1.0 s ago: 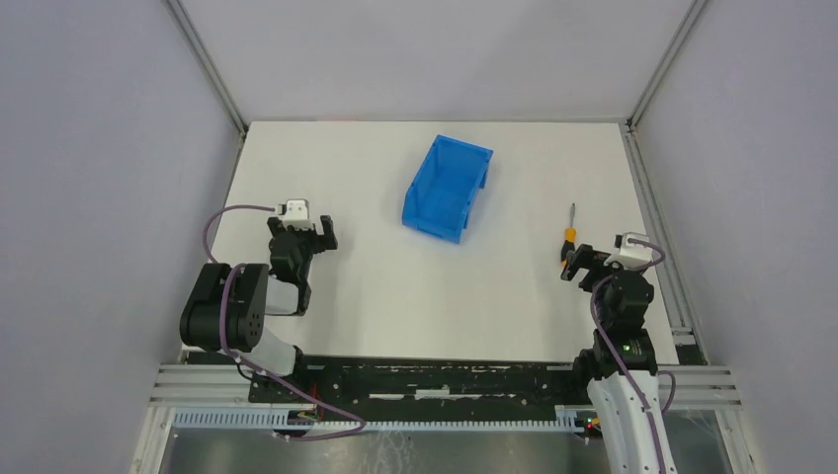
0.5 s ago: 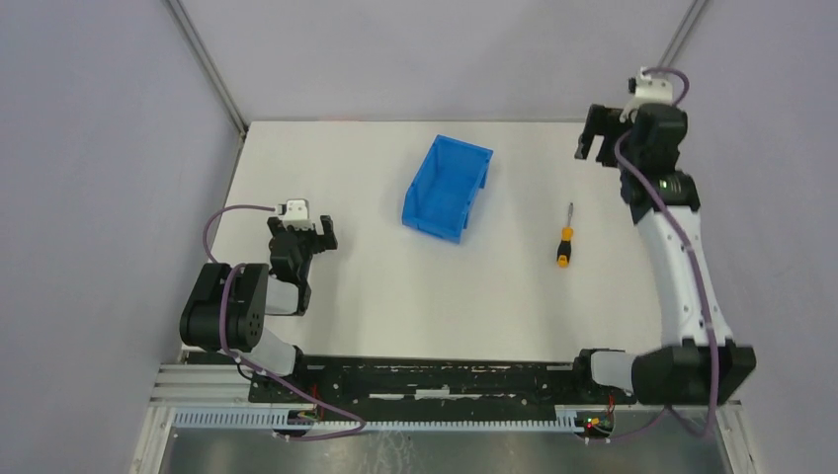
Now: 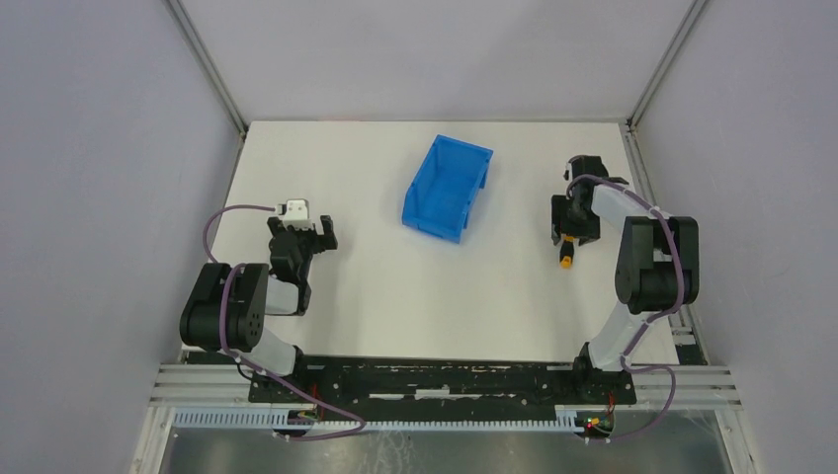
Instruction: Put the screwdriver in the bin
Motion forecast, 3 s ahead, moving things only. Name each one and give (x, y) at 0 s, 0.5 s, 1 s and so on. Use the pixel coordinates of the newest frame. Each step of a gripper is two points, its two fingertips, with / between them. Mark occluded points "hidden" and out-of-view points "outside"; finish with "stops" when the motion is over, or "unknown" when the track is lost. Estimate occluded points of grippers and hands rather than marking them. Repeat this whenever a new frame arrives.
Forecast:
orange and black screwdriver: (567, 240) (574, 184) (488, 152) (443, 181) (441, 199) stops
right gripper: (555, 242)/(581, 244) (567, 193)/(581, 191) (483, 165)/(496, 165) (437, 191)/(450, 192) (441, 203)/(456, 205) (481, 197)/(503, 200) (517, 283)/(536, 285)

